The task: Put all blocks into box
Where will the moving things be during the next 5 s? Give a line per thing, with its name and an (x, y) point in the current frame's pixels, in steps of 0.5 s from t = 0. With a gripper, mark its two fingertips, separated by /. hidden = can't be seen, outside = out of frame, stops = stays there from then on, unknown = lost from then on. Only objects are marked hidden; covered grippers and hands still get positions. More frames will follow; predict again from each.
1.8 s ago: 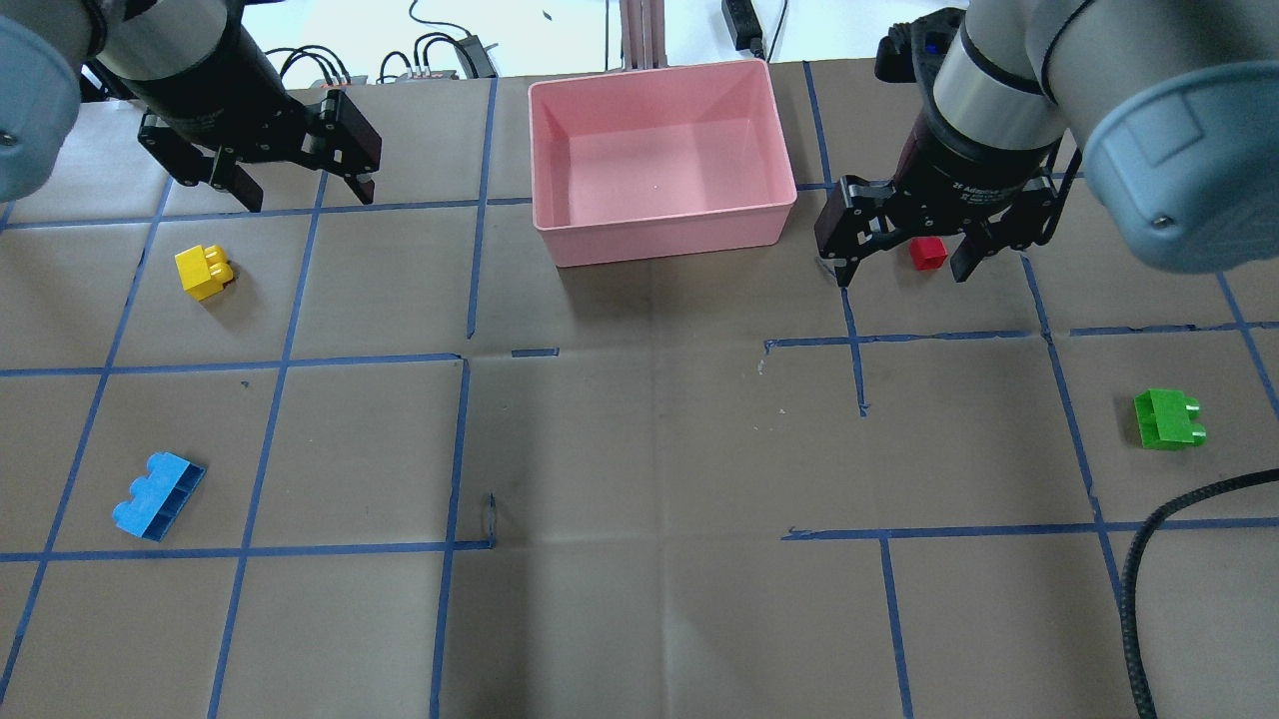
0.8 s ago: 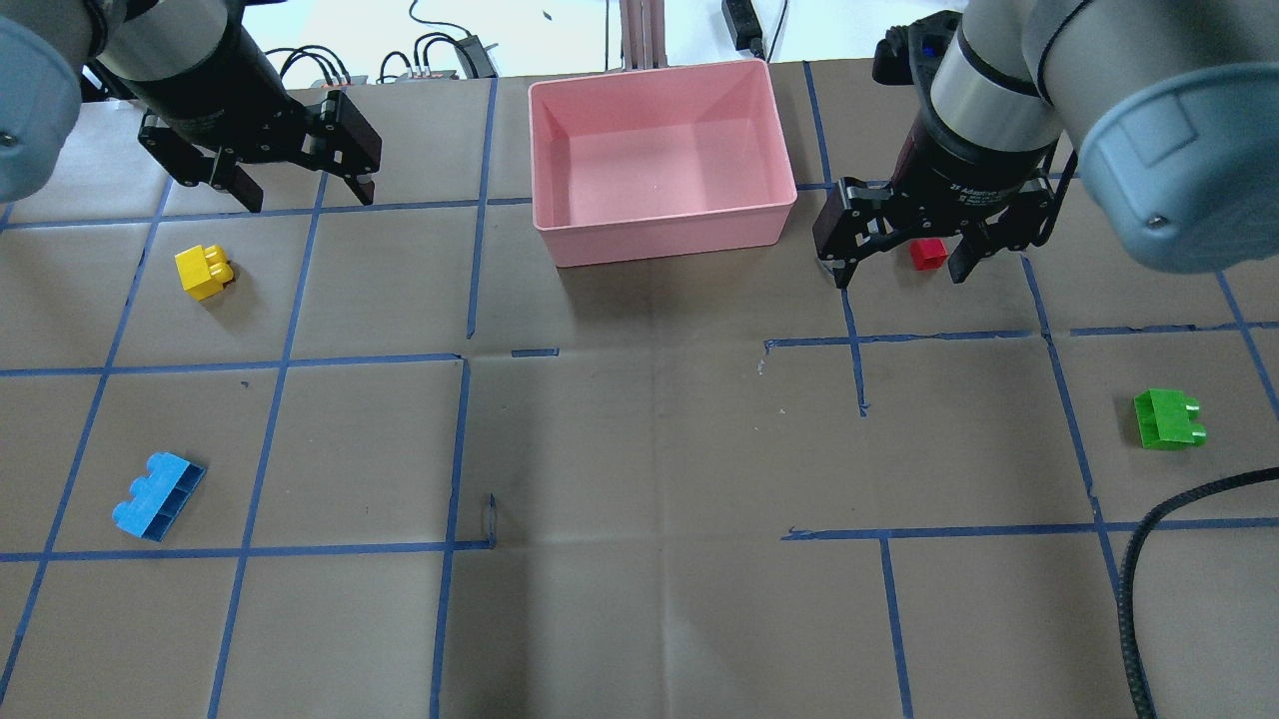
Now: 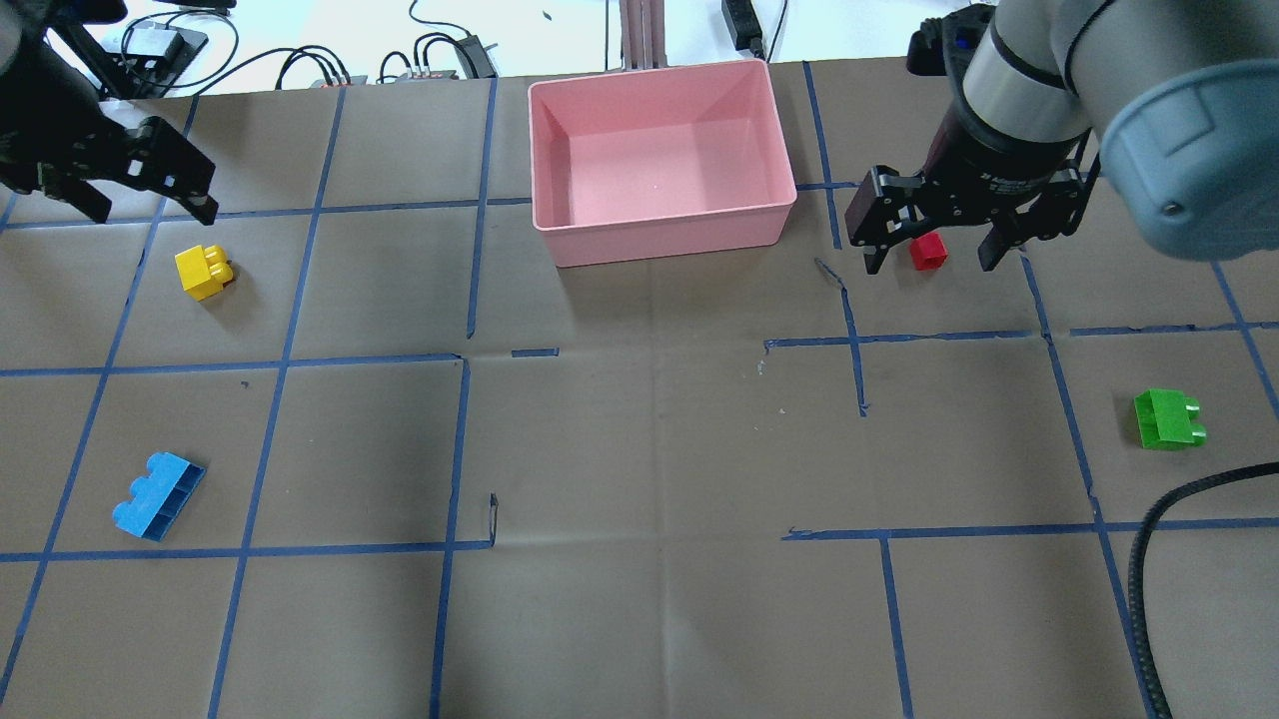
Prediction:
blue block: (158, 495) (158, 495) (158, 495) (158, 495) (158, 495) (158, 495) (158, 495) (163, 498) (166, 499) (153, 494) (130, 485)
green block: (1169, 419) (1169, 419) (1169, 419) (1169, 419) (1169, 419) (1169, 419) (1169, 419) (1169, 419) (1172, 421) (1190, 408) (1228, 330)
robot's left gripper: (114, 219)/(212, 221) outside/(56, 334) outside/(18, 456) (6, 445)/(61, 487) (55, 450)/(111, 489) (95, 446)/(149, 478) (126, 451)/(178, 479) (151, 465)/(202, 493) (151, 465)/(202, 493) (156, 467)/(192, 487) (152, 465)/(173, 476)
robot's right gripper: (878, 265)/(982, 262) (1061, 238)/(1165, 231) (1171, 278)/(1268, 277) (1178, 337)/(1265, 336) (1166, 372)/(1245, 373) (1154, 398)/(1229, 401) (1144, 408)/(1217, 410) (1137, 414)/(1209, 417) (1139, 421)/(1202, 424) (1157, 416)/(1207, 418) (1216, 350)/(1271, 351)

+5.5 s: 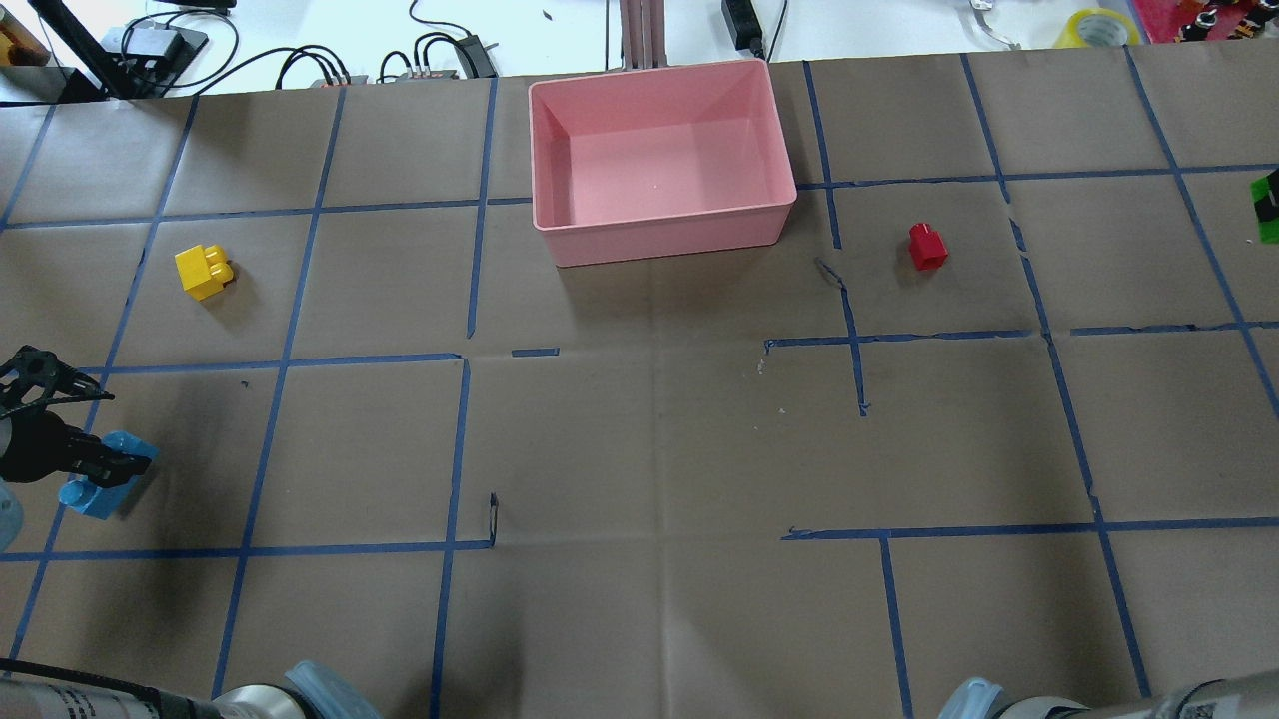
blue block: (106, 473) (29, 348) (29, 260) (144, 188) (279, 150) (388, 133) (472, 121) (550, 128) (567, 166) (584, 203) (586, 206)
green block: (1275, 206) (1171, 133) (986, 99) (795, 98) (711, 146) (690, 198) stops
robot's left gripper: (125, 453)/(146, 464) (27, 355)/(48, 365) (24, 250)/(50, 255) (163, 172)/(192, 169) (292, 131)/(321, 123) (381, 125)/(408, 116) (462, 106)/(489, 97) (541, 112)/(566, 102) (566, 125)/(593, 113) (535, 109)/(598, 83) (425, 70)/(497, 45)
robot's right gripper: (1257, 213)/outside (1161, 122)/(1218, 125) (951, 89)/(999, 105) (754, 89)/(797, 109) (662, 94)/(708, 116) (658, 92)/(722, 118) (776, 81)/(845, 95) (909, 103)/(986, 97) (931, 194)/(1006, 185) (938, 223)/(1011, 212) (917, 241)/(986, 234)

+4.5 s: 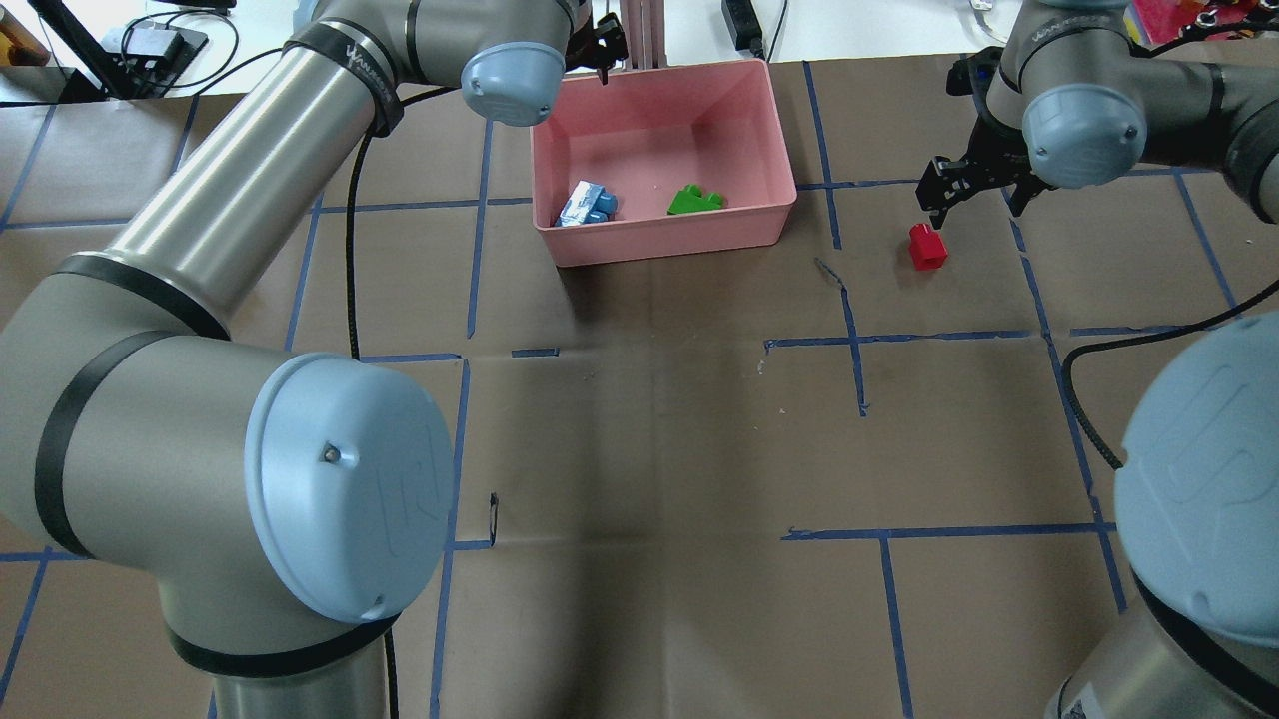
red block: (927, 248) (927, 248) (927, 248) (927, 248) (927, 248) (933, 244) (897, 176) (860, 106) (792, 61) (674, 82) (634, 135)
robot's left gripper: (530, 106)/(594, 80) (416, 69)/(489, 45) (279, 83)/(354, 80) (127, 128)/(200, 126) (72, 176)/(146, 161) (102, 229)/(170, 200) (139, 268)/(203, 239) (157, 282)/(217, 251) (163, 280)/(221, 249) (170, 283)/(228, 252) (177, 283)/(229, 255)
robot's right gripper: (937, 224)/(1010, 213) (916, 242)/(985, 235) (908, 250)/(975, 242) (902, 270)/(968, 263) (906, 272)/(961, 266) (920, 261)/(945, 259) (932, 207)/(957, 204) (904, 108)/(931, 108) (767, 65)/(793, 73) (652, 88)/(676, 100) (633, 90)/(671, 109)

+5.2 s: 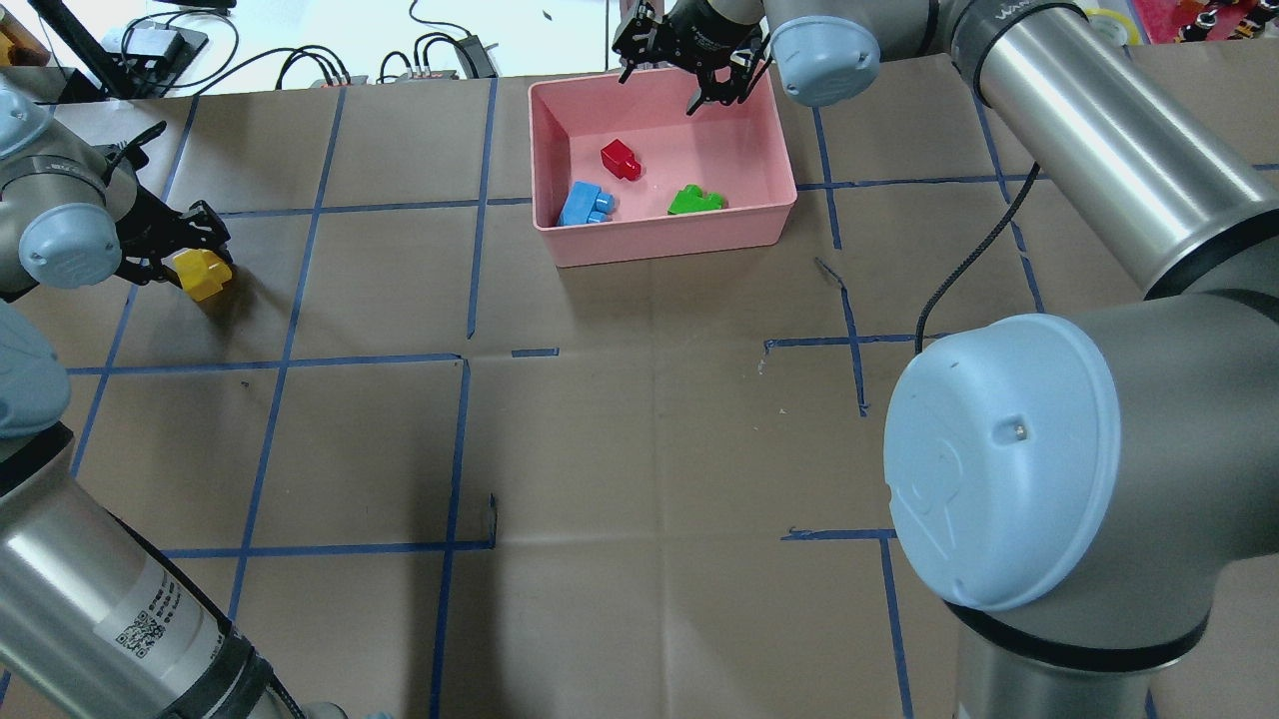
yellow block: (202, 272) (192, 264) (184, 203) (233, 108) (431, 95) (555, 129) (618, 169) (656, 200) stops
robot's left gripper: (182, 283)/(228, 258) (180, 272)/(218, 253) (149, 218)/(191, 202) (224, 118)/(272, 104) (425, 99)/(474, 83) (563, 141)/(607, 127) (570, 147)/(629, 131) (517, 115)/(592, 101) (379, 160)/(467, 159) (299, 236)/(394, 243) (292, 230)/(388, 236)
robot's right gripper: (627, 80)/(685, 108) (678, 92)/(750, 115) (770, 118)/(859, 128) (826, 210)/(929, 212) (853, 261)/(962, 259) (861, 227)/(970, 229) (863, 226)/(973, 230) (864, 217)/(974, 221) stops

